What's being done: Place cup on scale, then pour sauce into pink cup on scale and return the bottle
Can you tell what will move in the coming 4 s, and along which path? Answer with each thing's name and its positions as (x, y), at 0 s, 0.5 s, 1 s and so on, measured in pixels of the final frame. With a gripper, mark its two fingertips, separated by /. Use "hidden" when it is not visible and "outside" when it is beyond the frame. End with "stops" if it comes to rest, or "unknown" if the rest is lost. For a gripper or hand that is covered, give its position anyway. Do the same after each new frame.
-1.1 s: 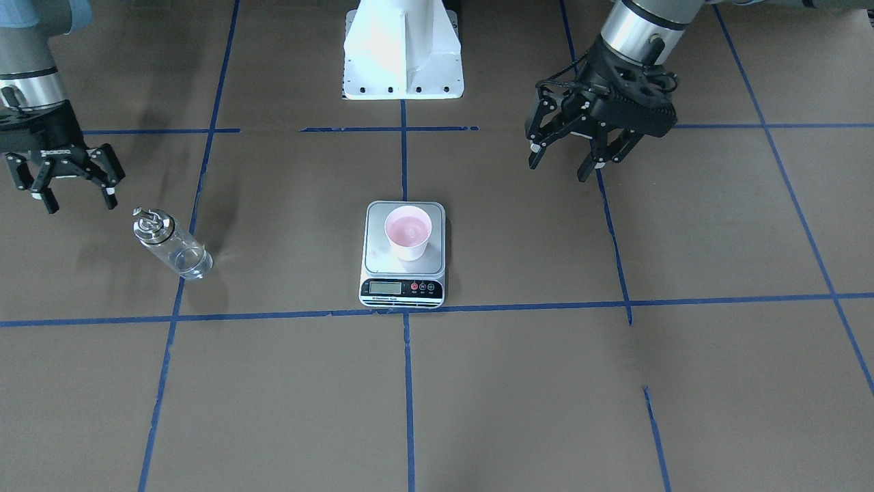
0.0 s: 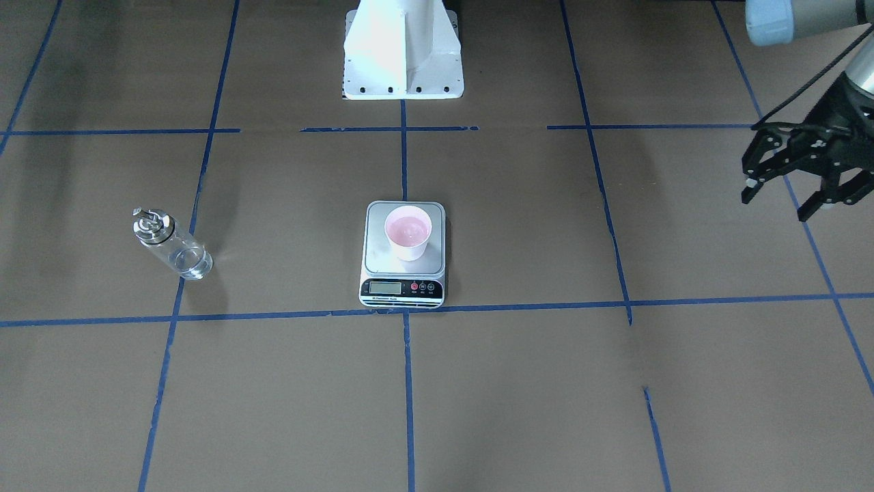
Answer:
robot's left gripper: (797, 217)/(744, 200) (873, 212)/(817, 193) outside outside stops

